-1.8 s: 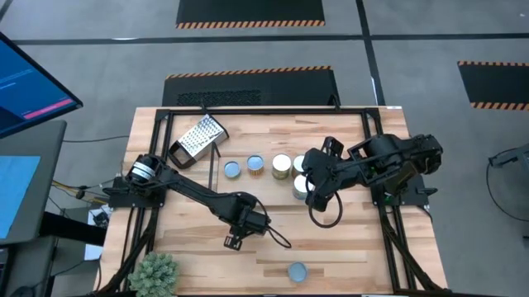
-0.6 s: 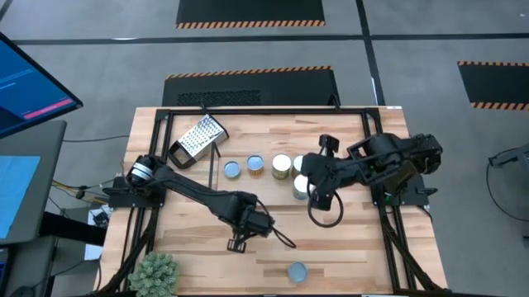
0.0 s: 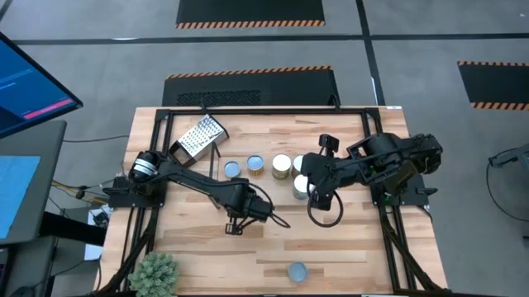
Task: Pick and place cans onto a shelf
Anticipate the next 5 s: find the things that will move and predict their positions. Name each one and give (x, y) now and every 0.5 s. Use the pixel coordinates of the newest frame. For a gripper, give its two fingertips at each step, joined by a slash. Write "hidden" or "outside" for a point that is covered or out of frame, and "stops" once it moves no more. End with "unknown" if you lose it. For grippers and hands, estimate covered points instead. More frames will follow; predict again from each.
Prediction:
robot's left gripper: (238, 208)/(238, 208) (235, 203)/(235, 203) (234, 195)/(234, 195) (232, 197)/(232, 198) (232, 194)/(232, 197) (230, 191)/(230, 194) (228, 190)/(228, 193) (210, 169)/(211, 172) (198, 171)/(200, 173) stops
robot's right gripper: (303, 173)/(304, 171) (302, 165)/(302, 163) (301, 159)/(302, 157) (301, 157)/(302, 155) (301, 157)/(302, 155) (301, 160)/(302, 159) (301, 160)/(302, 159) (304, 190)/(305, 188) (300, 244)/(301, 241) (303, 268)/(306, 257) (301, 269)/(304, 259)

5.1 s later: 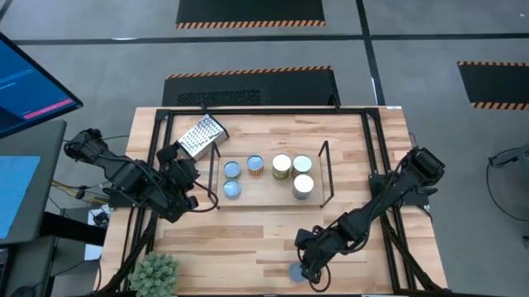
short can with blue lid: (298, 271) (294, 281) (293, 286) (295, 281) (287, 253) (251, 196) hidden hidden (254, 189) stops
robot's right gripper: (301, 269)/(304, 260) (294, 275)/(297, 265) (292, 281)/(294, 275) (296, 273)/(296, 273) (285, 250)/(285, 249) (249, 182)/(249, 181) (256, 183)/(256, 182) (257, 190)/(257, 189) (254, 185)/(254, 182) (252, 182)/(253, 178) (251, 181)/(252, 178)

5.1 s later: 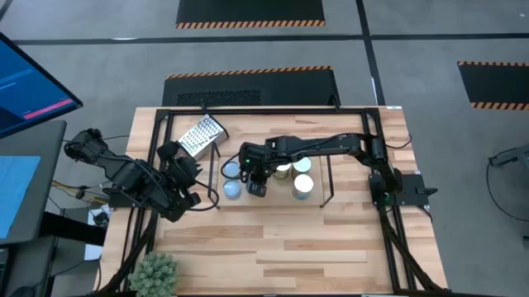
robot's left gripper: (200, 165)/(202, 168) (201, 165)/(202, 167) (201, 165)/(202, 167) (196, 176)/(196, 179) (180, 150)/(181, 152) (182, 152)/(183, 155) (182, 160)/(181, 162) (191, 174)/(191, 176) (203, 173)/(203, 176) (205, 170)/(205, 172) (206, 164)/(206, 166)
robot's right gripper: (251, 182)/(252, 177) (250, 180)/(253, 171) (260, 177)/(261, 168) (294, 178)/(295, 167) (325, 177)/(325, 163) (334, 186)/(334, 173) (332, 198)/(330, 186) (324, 204)/(321, 193) (316, 192)/(314, 182) (320, 193)/(317, 183) (322, 195)/(319, 184)

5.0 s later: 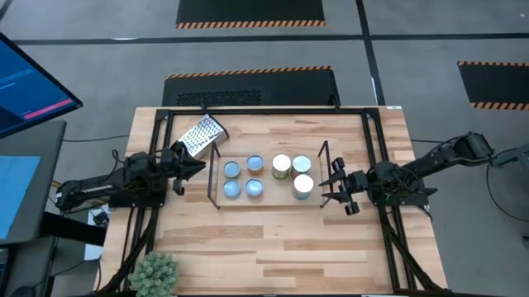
robot's right gripper: (322, 195)/(319, 184) (320, 196)/(317, 186) (320, 197)/(317, 186) (325, 193)/(322, 183) (328, 181)/(327, 171) stops

